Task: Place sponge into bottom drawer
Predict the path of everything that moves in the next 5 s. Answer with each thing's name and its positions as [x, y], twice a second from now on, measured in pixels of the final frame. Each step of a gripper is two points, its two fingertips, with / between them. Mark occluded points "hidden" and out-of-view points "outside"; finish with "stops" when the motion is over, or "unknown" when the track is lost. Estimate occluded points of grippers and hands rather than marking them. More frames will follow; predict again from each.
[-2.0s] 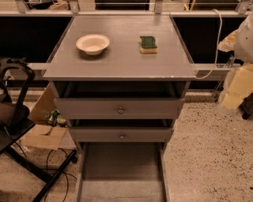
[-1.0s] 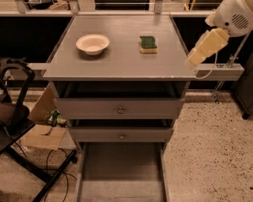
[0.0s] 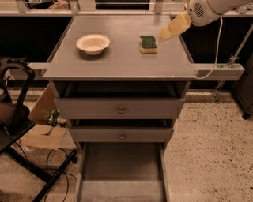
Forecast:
robot gripper with yellow fingers: [159, 39]/[186, 7] [145, 38]/[174, 12] [132, 37]/[160, 17] [125, 38]/[153, 22] [128, 41]/[156, 27] [127, 45]/[156, 32] [129, 51]/[157, 38] [132, 50]/[154, 40] [134, 49]/[149, 42] [135, 49]/[148, 43] [135, 49]/[146, 42]

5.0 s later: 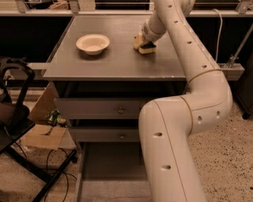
green and yellow sponge: [145, 45] [173, 34] [199, 28] [239, 9] hidden hidden [251, 87] [241, 106] [227, 124] [212, 138] [198, 148]
robot gripper with yellow fingers: [135, 49]/[146, 42] [163, 38]/[173, 31] [188, 32]/[198, 24] outside outside outside [238, 87]/[248, 77] [227, 106]/[237, 98] [213, 124]/[223, 117] [200, 138]/[209, 132] [188, 148]/[196, 142]

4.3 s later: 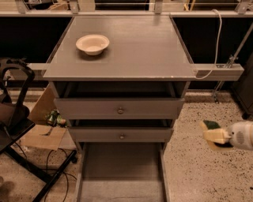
green and yellow sponge: [216, 135] [203, 144] [190, 154] [175, 161] [154, 167] [136, 173] [128, 175] stops
robot gripper with yellow fingers: [204, 135]/[213, 129] [192, 145]/[201, 139] [180, 155]/[188, 149] [166, 162]/[174, 156] [147, 168]/[155, 163] [130, 175]/[138, 169] [123, 177]/[130, 172] [123, 174]/[130, 170] [123, 174]/[130, 169] [121, 174]/[132, 168] [119, 175]/[134, 167]

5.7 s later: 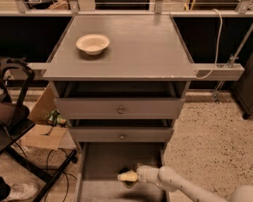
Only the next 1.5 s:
robot gripper with yellow fingers: [118, 177]/[138, 165] [124, 174]/[143, 160] [130, 179]/[148, 162] [135, 185]/[152, 165]

